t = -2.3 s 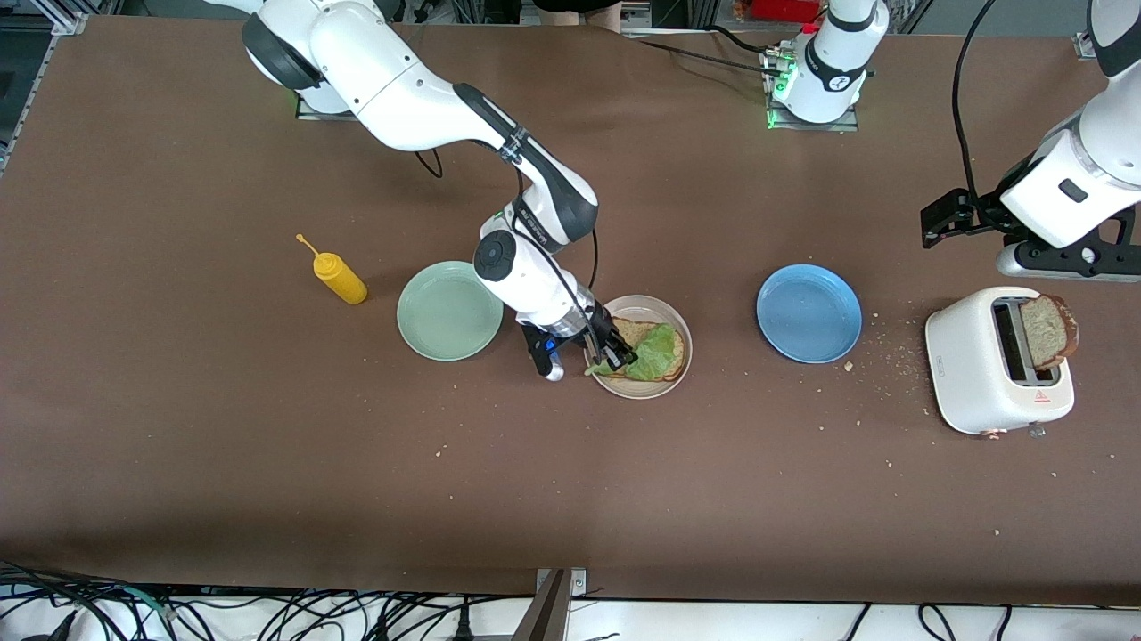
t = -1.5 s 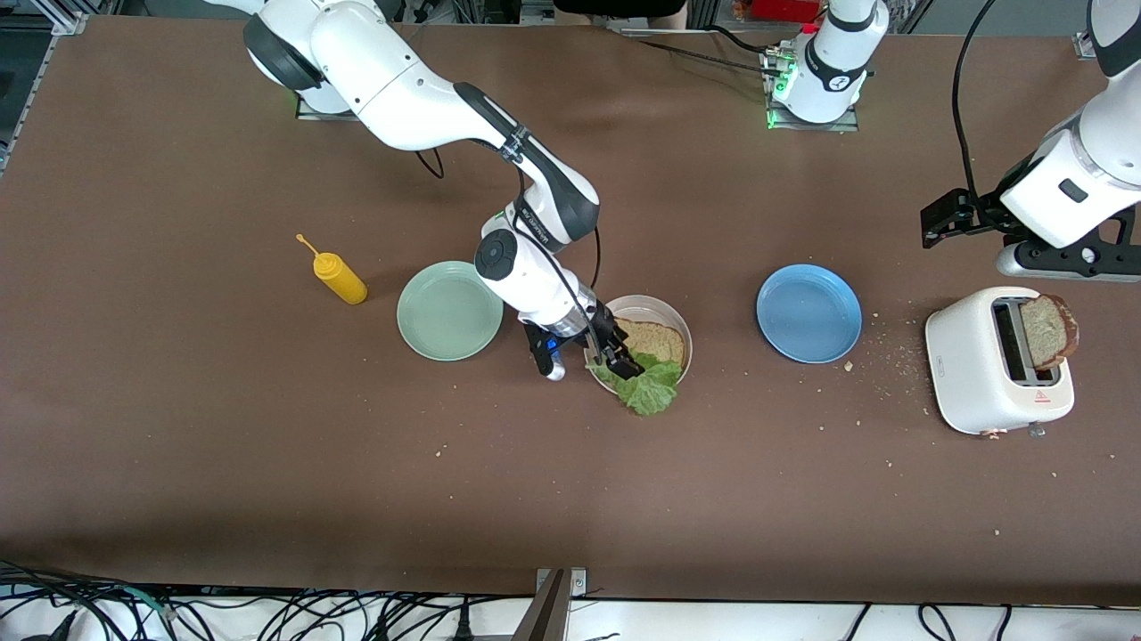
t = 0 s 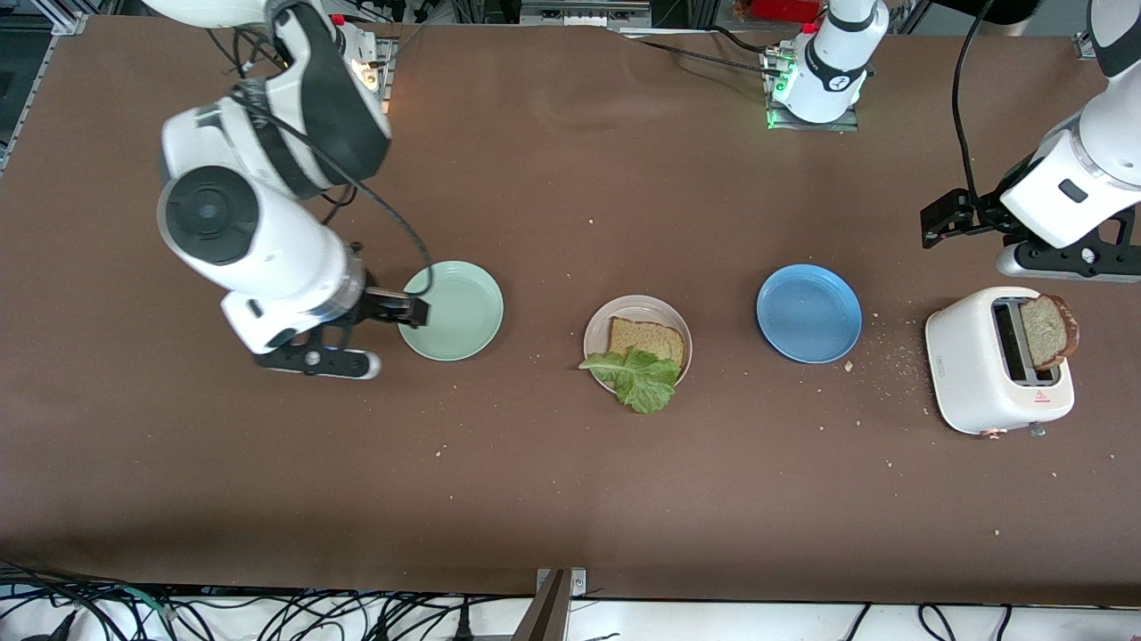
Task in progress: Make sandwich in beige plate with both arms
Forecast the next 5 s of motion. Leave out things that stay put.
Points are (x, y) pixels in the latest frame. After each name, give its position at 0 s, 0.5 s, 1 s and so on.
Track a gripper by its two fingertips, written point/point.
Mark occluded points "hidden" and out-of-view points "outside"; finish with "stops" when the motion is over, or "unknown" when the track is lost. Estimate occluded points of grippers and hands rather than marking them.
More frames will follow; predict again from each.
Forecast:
brown bread slice: (1045, 333) (1045, 333) (1045, 333) (1045, 333) (1045, 333) (1045, 333) (1044, 328) (1044, 319) (1037, 304) (1012, 280) (904, 274)
robot's left gripper: (927, 240)/(1002, 244) (942, 248)/(1018, 250) (986, 291)/(1057, 285) (1058, 333)/(1129, 328) (1052, 345)/(1117, 339) (1031, 338)/(1089, 332) (1037, 335)/(1058, 332) (1053, 323)/(1061, 322) (1071, 296)/(1079, 296) (1027, 271)/(1036, 272) (916, 264)/(924, 266)
robot's right gripper: (344, 314)/(408, 320) (218, 314)/(284, 305) (200, 280)/(263, 271) (177, 275)/(245, 265) stops

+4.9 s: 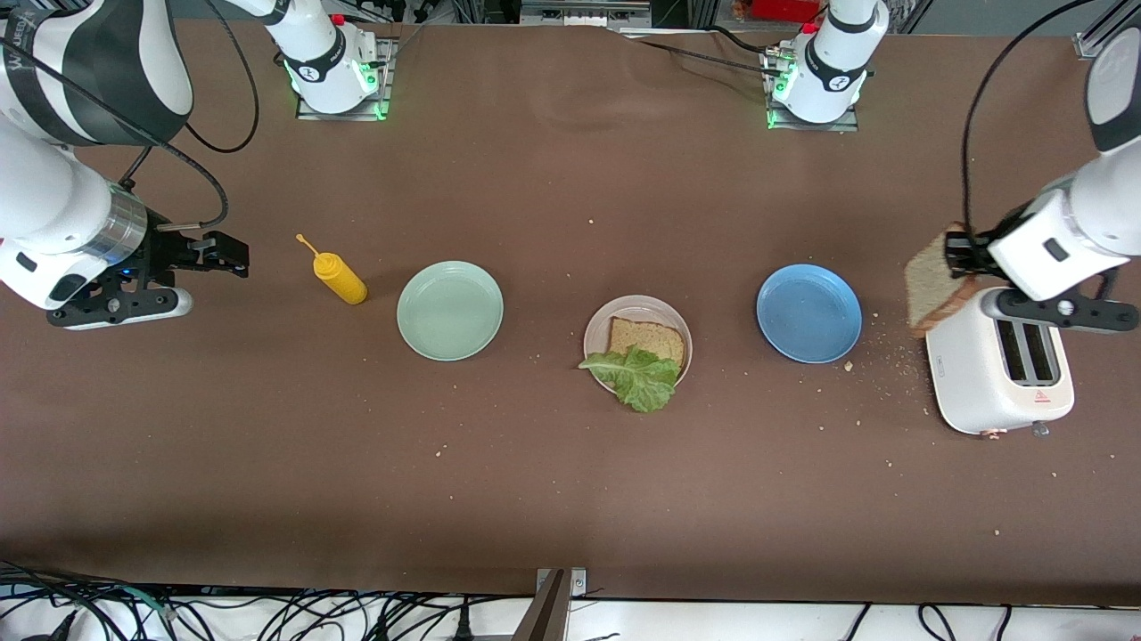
brown bread slice: (939, 280) (820, 262) (739, 281) (686, 306) (661, 325) (647, 343) (655, 350) stops
robot's left gripper: (956, 269)/(965, 270) (831, 255)/(838, 257) (749, 281)/(755, 282) (704, 312)/(707, 313) (670, 336)/(672, 338) (665, 347)/(668, 350) (674, 346)/(688, 362) (701, 345)/(725, 366) (740, 315)/(776, 338) (815, 288)/(869, 313) (912, 258)/(985, 279)

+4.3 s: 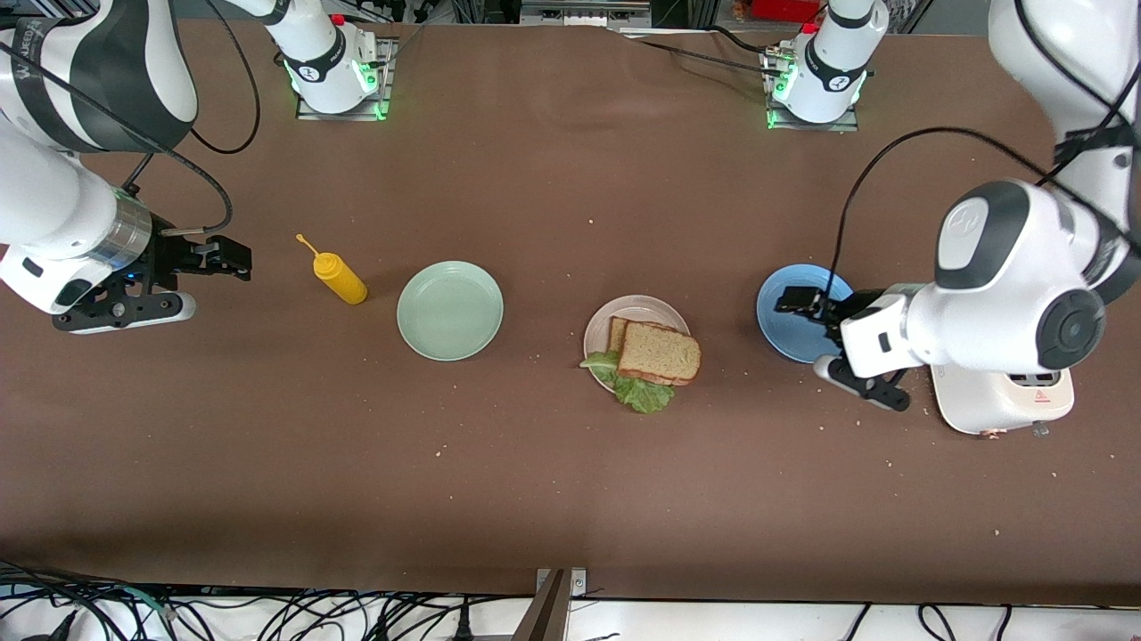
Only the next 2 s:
robot's left gripper: (780, 304)/(826, 328) (874, 276)/(940, 299) (938, 235)/(1017, 254) (902, 208)/(974, 219) (905, 205)/(977, 214)

